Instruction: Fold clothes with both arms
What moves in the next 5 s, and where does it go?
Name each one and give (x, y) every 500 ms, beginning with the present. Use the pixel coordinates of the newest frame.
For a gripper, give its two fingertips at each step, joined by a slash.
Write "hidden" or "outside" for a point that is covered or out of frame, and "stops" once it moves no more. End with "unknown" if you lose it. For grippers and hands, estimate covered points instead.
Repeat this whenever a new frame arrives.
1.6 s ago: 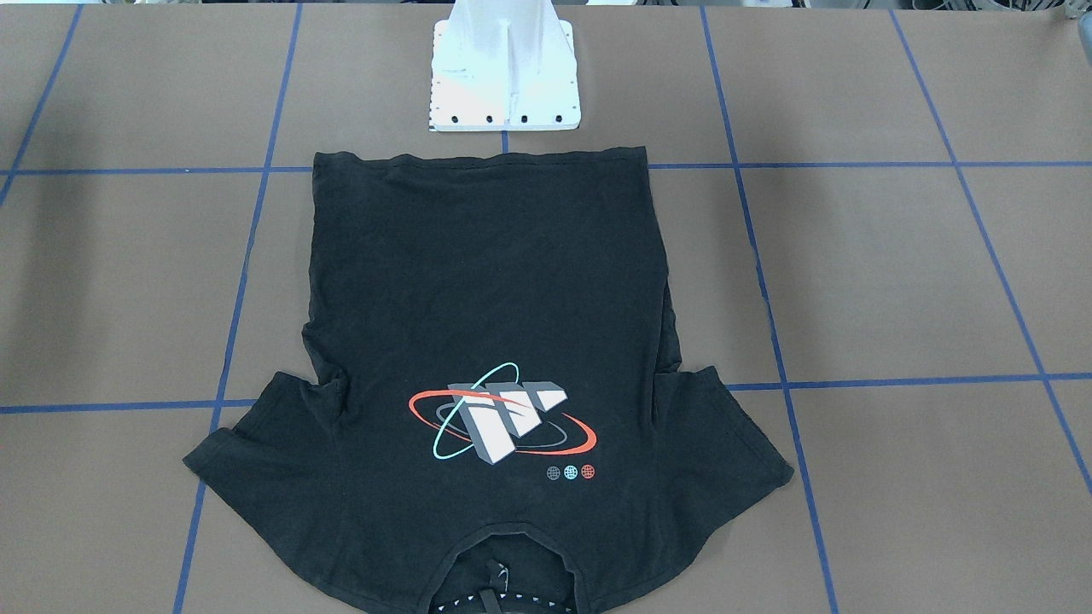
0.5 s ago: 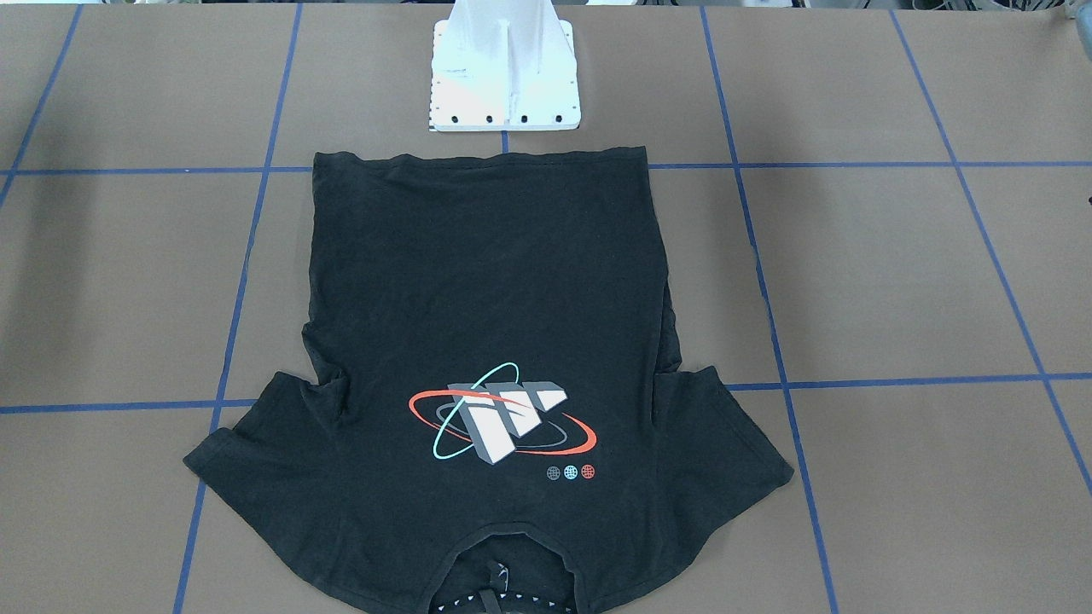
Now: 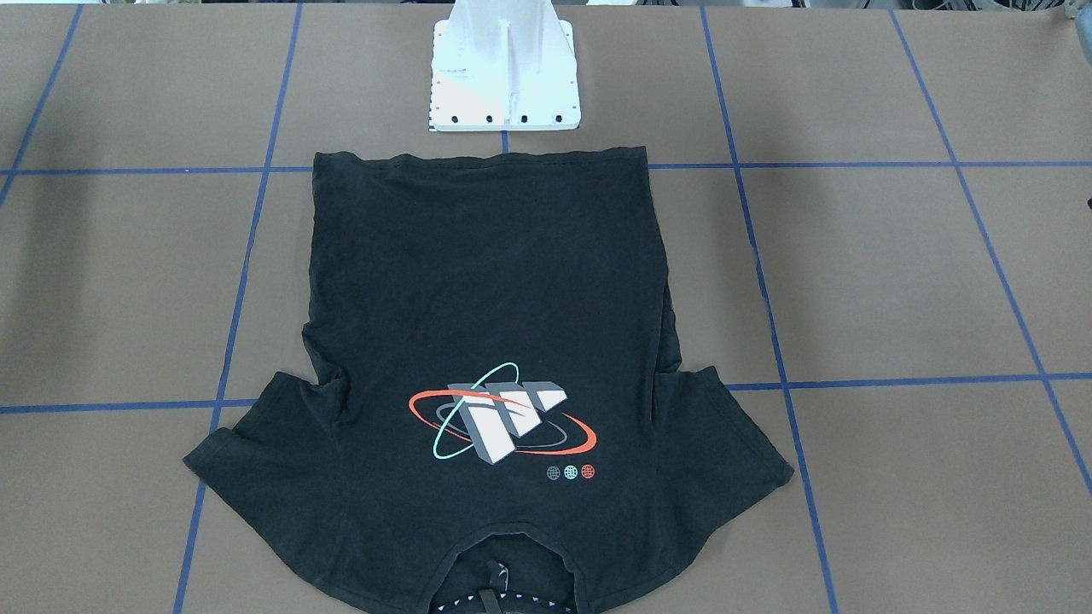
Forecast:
robot's right gripper: outside outside outside outside (82, 415)/(24, 407) (158, 459)/(101, 449) (197, 463)/(145, 454) (216, 469)/(170, 461) (210, 466)/(174, 459) (198, 462)/(197, 462) (251, 453)/(251, 453)

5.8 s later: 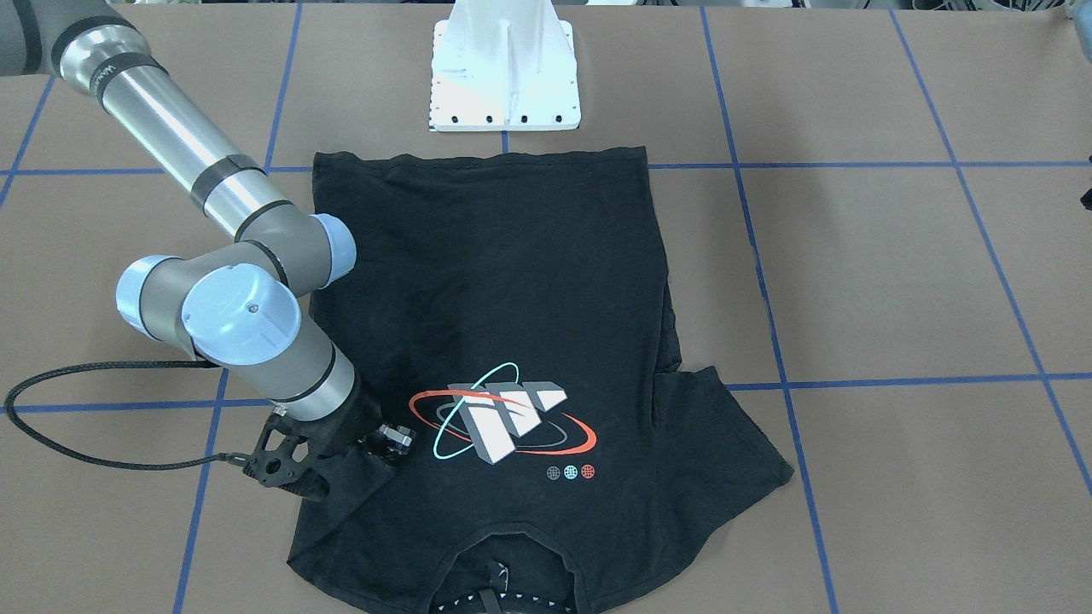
robot's left gripper: outside/(1088, 207) outside/(1086, 208) outside/(1024, 252) (953, 386)/(889, 363) (859, 449)/(804, 427) (822, 462)/(783, 446) (805, 467)/(774, 454) (801, 472)/(772, 460) (794, 471)/(770, 462) (781, 467)/(780, 467) (742, 451)/(741, 450)
robot's right gripper: (394, 459)/(393, 459) (409, 455)/(409, 455) (441, 444)/(403, 435) (390, 377)/(337, 368) (333, 329)/(283, 323) (314, 322)/(265, 316) stops

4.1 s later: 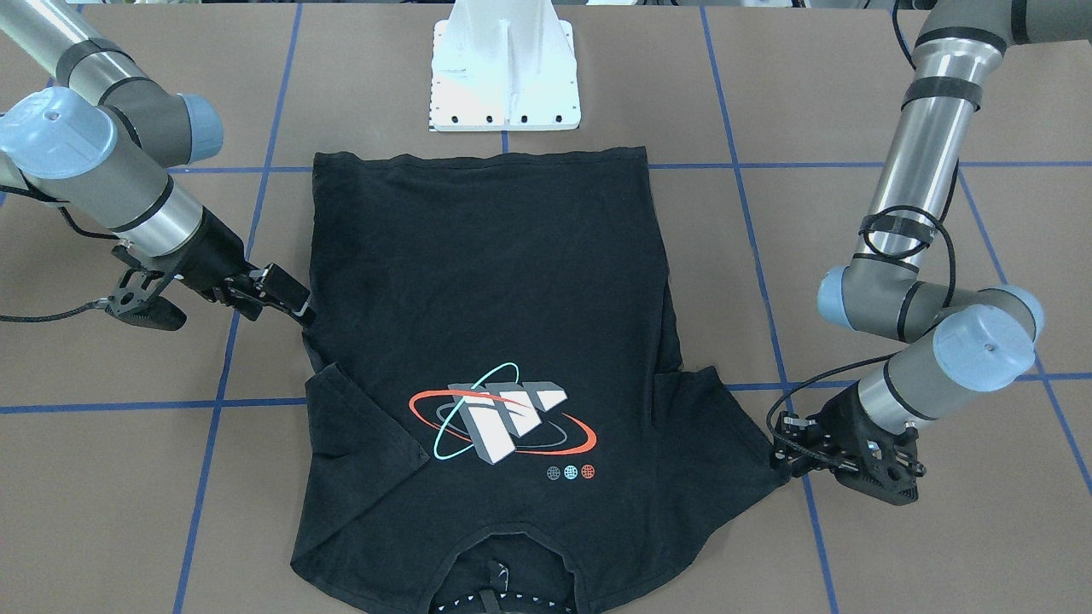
robot's left gripper: (793, 471)/(770, 462) (777, 467)/(777, 467) (724, 439)/(724, 439) (625, 413)/(625, 413) (605, 443)/(605, 443) (608, 444)/(587, 441) (650, 384)/(596, 365) (700, 299)/(652, 273) (712, 290)/(665, 264) (712, 287)/(665, 260) (721, 278)/(675, 250)
robot's right gripper: (310, 322)/(261, 316) (310, 322)/(260, 316) (307, 321)/(258, 315) (304, 323)/(255, 316) (299, 326)/(250, 318) (299, 330)/(250, 322) (321, 303)/(277, 289) (336, 249)/(299, 225) (341, 189)/(312, 163) (335, 174)/(312, 151) (332, 164)/(312, 144)

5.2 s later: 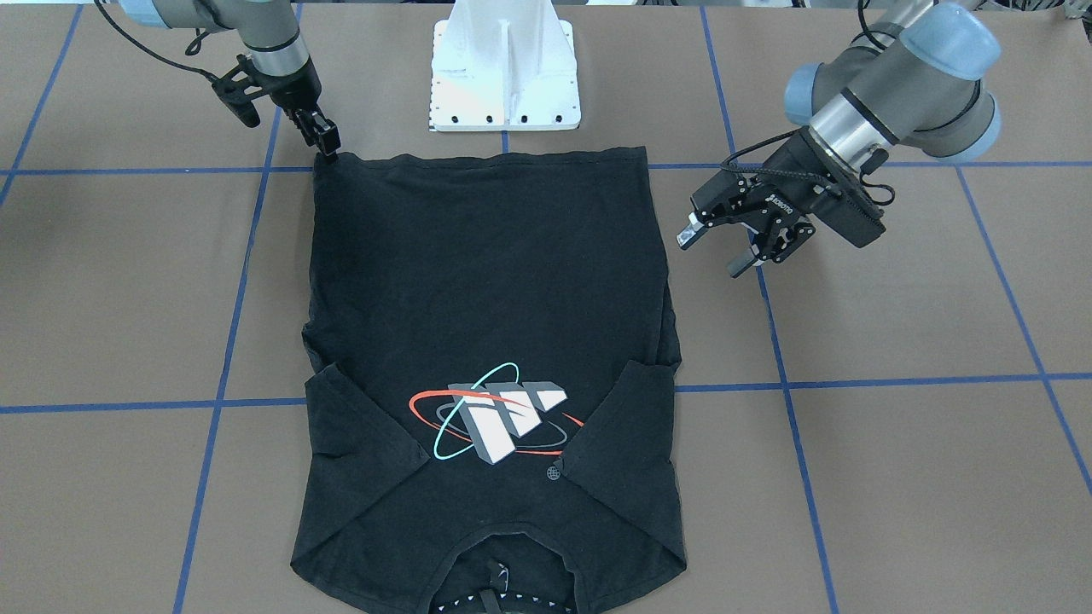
robot's left gripper: (726, 274)/(680, 247) (732, 271)/(686, 245) (719, 251)/(680, 238) (688, 175)/(653, 179) (667, 135)/(636, 145) (665, 137)/(637, 146) (659, 139)/(632, 147) (651, 144)/(625, 152) (648, 150)/(624, 157) (648, 155)/(628, 161) (638, 158)/(635, 159)
robot's right gripper: (333, 162)/(314, 144) (325, 155)/(325, 154) (326, 146)/(326, 146) (316, 136)/(316, 136) stops

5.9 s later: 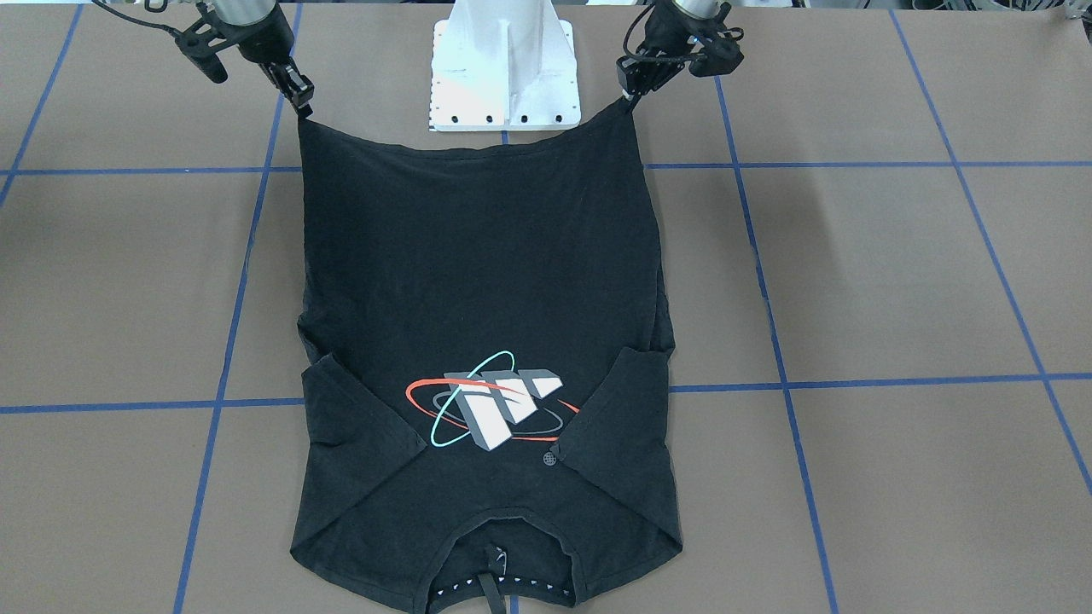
black printed T-shirt: (486, 365) (485, 362) (485, 362) (487, 390) (489, 417) (496, 435) (506, 446) (512, 453) stops
robot's left gripper: (623, 113)/(622, 113) (623, 92)/(622, 92) (626, 177)/(626, 177) (658, 283)/(658, 283) (685, 374)/(685, 374) (719, 457)/(718, 457) (733, 484)/(733, 484) (747, 493)/(746, 494) (753, 497)/(747, 501) (776, 500)/(755, 514) (786, 491)/(751, 513)
robot's right gripper: (307, 116)/(307, 116) (299, 94)/(299, 94) (318, 167)/(318, 167) (280, 273)/(280, 273) (276, 383)/(276, 383) (279, 462)/(279, 462) (286, 495)/(286, 495) (281, 508)/(281, 508) (294, 524)/(294, 524) (301, 528)/(301, 528) (330, 530)/(305, 483)

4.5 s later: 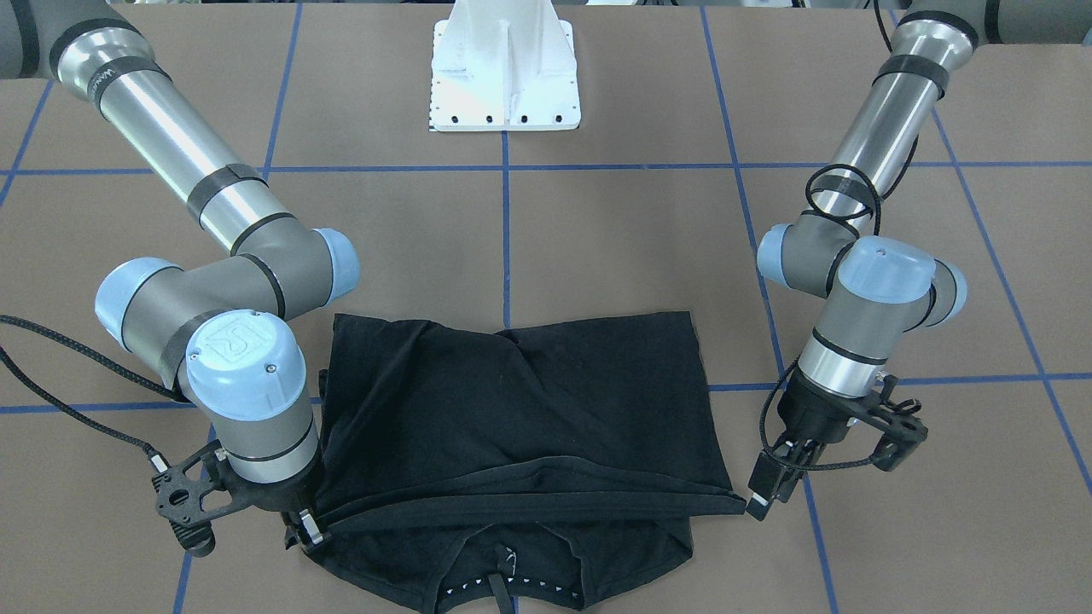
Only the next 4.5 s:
robot's left gripper: (776, 500)/(755, 515) (786, 490)/(750, 512) (785, 488)/(750, 509) stops
robot's right gripper: (303, 529)/(301, 527) (331, 528)/(305, 480) (310, 424)/(292, 382) (331, 350)/(314, 315) (347, 336)/(330, 305) (349, 330)/(335, 306) (347, 317)/(347, 317) (318, 274)/(318, 274) (334, 310)/(328, 299) (341, 350)/(320, 312)

